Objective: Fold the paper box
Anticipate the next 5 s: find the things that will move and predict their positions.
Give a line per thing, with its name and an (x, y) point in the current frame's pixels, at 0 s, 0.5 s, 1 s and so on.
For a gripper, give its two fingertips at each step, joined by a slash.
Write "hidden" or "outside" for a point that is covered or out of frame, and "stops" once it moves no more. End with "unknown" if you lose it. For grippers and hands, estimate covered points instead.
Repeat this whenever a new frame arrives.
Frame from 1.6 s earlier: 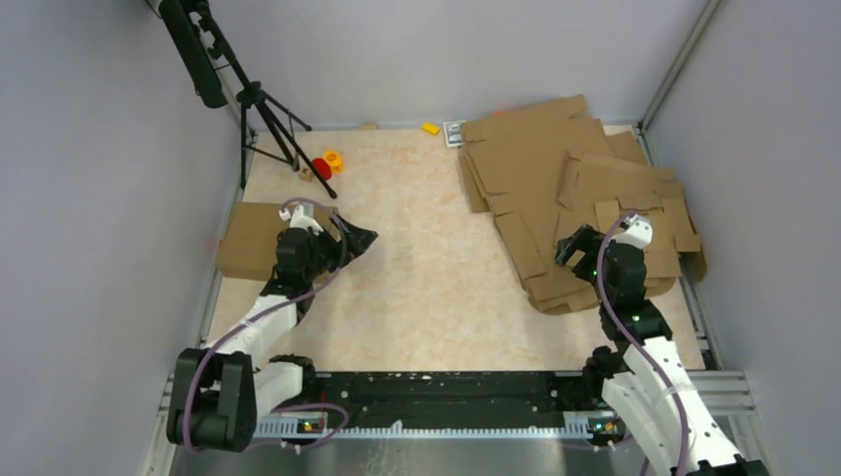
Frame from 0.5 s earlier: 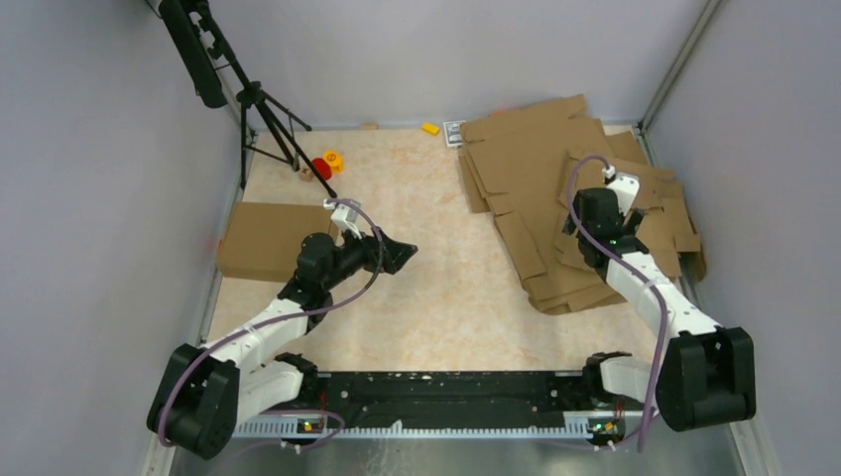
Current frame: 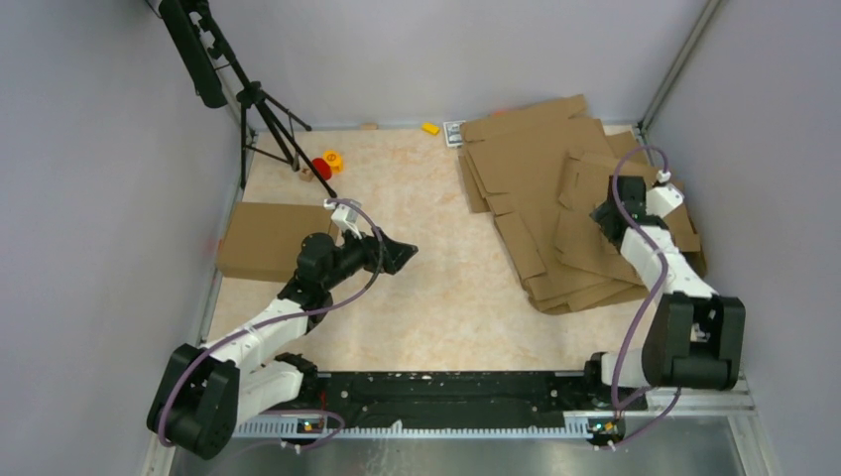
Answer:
small flat cardboard box blank: (649, 233) (649, 231) (649, 230) (652, 230) (653, 216) (600, 206) (530, 200) (496, 203) (478, 225) (471, 234) (471, 236)
robot's left gripper: (393, 242)/(416, 247) (391, 242)/(414, 246) (390, 241)/(414, 246) (388, 240)/(413, 245) (389, 242)/(413, 246) (390, 244)/(414, 248) (396, 247)/(419, 251) (393, 242)/(416, 246) (397, 247)/(419, 251) (421, 250)/(445, 253) (429, 255)/(453, 257)
robot's right gripper: (606, 220)/(628, 244) (607, 225)/(622, 247) (610, 250)/(621, 266) (626, 251)/(626, 251) (623, 227)/(623, 228) (587, 196)/(588, 196) (492, 223)/(492, 223) (473, 174)/(473, 174) (503, 243)/(515, 256) (507, 254)/(539, 260) (500, 268)/(523, 267)

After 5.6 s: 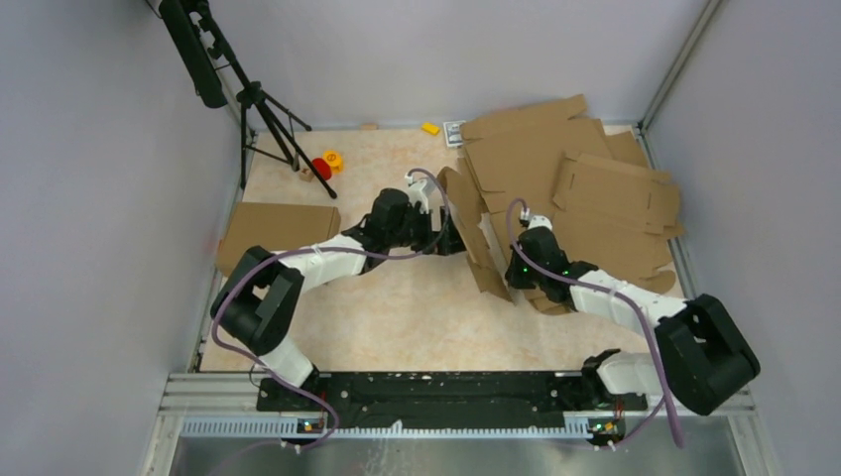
small flat cardboard box blank: (474, 234) (479, 248) (484, 259) (484, 259) (483, 259) (481, 256) (476, 239) (509, 183) (547, 121) (517, 143) (506, 154)
robot's left gripper: (445, 243)/(469, 246) (485, 232)/(511, 236) (456, 242)/(487, 247) (425, 248)/(458, 257) (423, 256)/(453, 262) (430, 256)/(458, 261) (413, 261)/(441, 264) (403, 243)/(429, 245) stops
robot's right gripper: (507, 274)/(507, 274) (528, 255)/(535, 258) (551, 242)/(577, 251) (528, 256)/(553, 263) (511, 274)/(526, 281) (506, 266)/(510, 269) (507, 244)/(508, 245) (544, 170)/(544, 170) (560, 110)/(560, 110) (544, 154)/(561, 171) (538, 207)/(572, 218)

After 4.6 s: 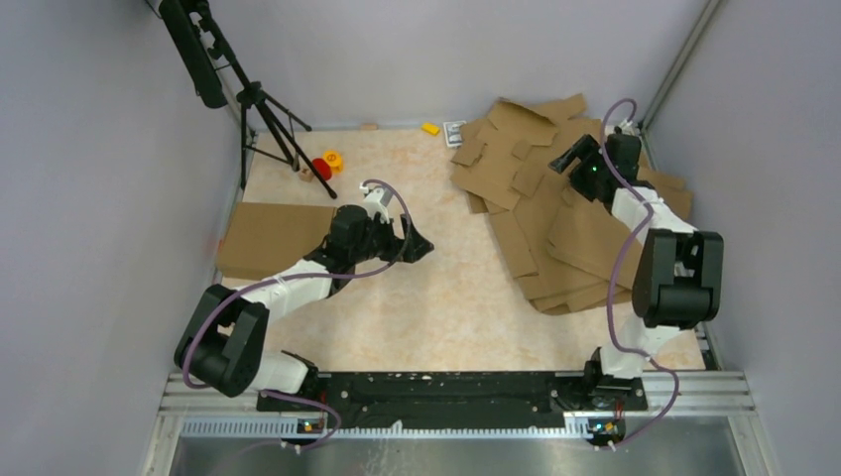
large flat cardboard box blank: (616, 224) (616, 224) (620, 222) (628, 222) (629, 222) (629, 221) (596, 219) (557, 219) (512, 230) stops
robot's left gripper: (406, 242)/(432, 245) (408, 242)/(434, 246) (407, 245)/(433, 248) (408, 245)/(433, 249) (408, 245)/(434, 248) (408, 245)/(434, 249) (408, 247)/(433, 250) (409, 249)/(435, 253) (407, 257)/(432, 261) (441, 269)/(466, 268) (452, 260)/(470, 258)
robot's right gripper: (549, 166)/(569, 183) (543, 216)/(576, 226) (556, 230)/(577, 235) (573, 233)/(573, 233) (554, 236)/(584, 237) (573, 242)/(585, 243) (577, 237)/(577, 237) (513, 219)/(513, 219) (463, 202)/(490, 212) (548, 244)/(570, 257) (547, 248)/(564, 257)

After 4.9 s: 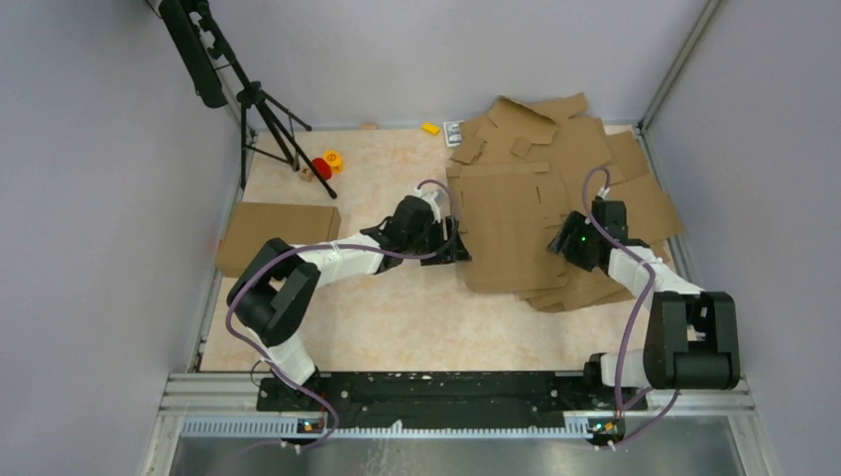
large flat cardboard box blank: (509, 229) (497, 226) (487, 241) (482, 249) (482, 249) (479, 249) (472, 262) (466, 277) (471, 284) stops
robot's left gripper: (452, 260)/(470, 257) (450, 260)/(462, 259) (439, 278)/(443, 278) (393, 276)/(418, 274) (395, 244)/(420, 239) (414, 223)/(431, 218) (418, 226)/(418, 226) (397, 257)/(398, 257) (407, 297)/(411, 296) (383, 278)/(395, 274) (371, 263)/(371, 263)
robot's right gripper: (548, 248)/(566, 258) (537, 254)/(542, 257) (525, 271)/(528, 272) (527, 251)/(553, 260) (535, 226)/(561, 241) (525, 216)/(537, 221) (524, 223)/(525, 223) (508, 238)/(509, 238) (481, 226)/(499, 226) (483, 235)/(507, 230) (461, 258)/(461, 258)

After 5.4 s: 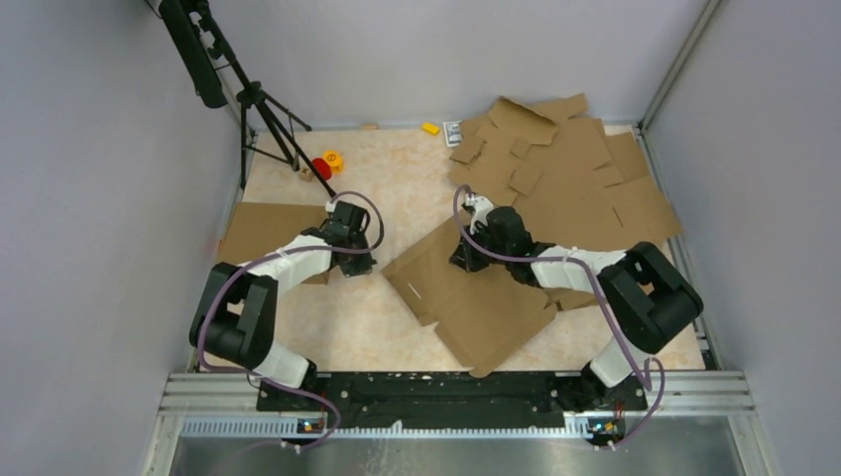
robot's left gripper: (370, 270)/(370, 270) (391, 266)/(391, 266) (401, 264)/(401, 264) (400, 264)/(400, 264) (396, 232)/(408, 230) (417, 223)/(429, 223) (425, 234)/(433, 234) (415, 237)/(428, 237) (416, 234)/(428, 235) (418, 224)/(431, 226) (429, 240)/(430, 240)
robot's right gripper: (449, 259)/(449, 259) (446, 268)/(446, 268) (441, 268)/(442, 267) (434, 256)/(438, 255) (478, 249)/(511, 244) (508, 266)/(544, 268) (502, 270)/(537, 273) stops

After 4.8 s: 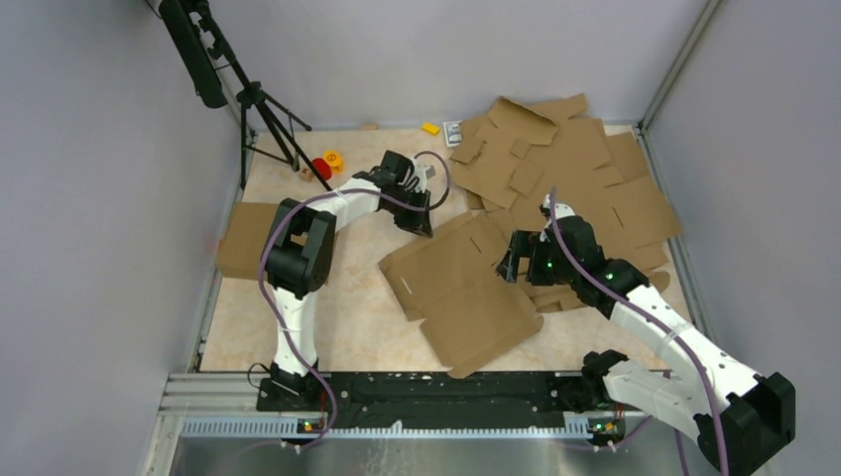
robot's left gripper: (428, 234)/(431, 235) (421, 252)/(421, 252) (414, 266)/(414, 266) (405, 272)/(405, 272) (404, 272)/(404, 272) (404, 272)/(404, 272) (406, 274)/(406, 274) (406, 274)/(406, 274) (407, 277)/(421, 277) (412, 261)/(428, 262) (420, 245)/(438, 246)
robot's right gripper: (499, 268)/(532, 269) (494, 265)/(528, 262) (487, 241)/(494, 240) (487, 241)/(487, 241) (473, 244)/(473, 244) (474, 260)/(474, 260) (470, 266)/(470, 266) (478, 276)/(478, 276) stops

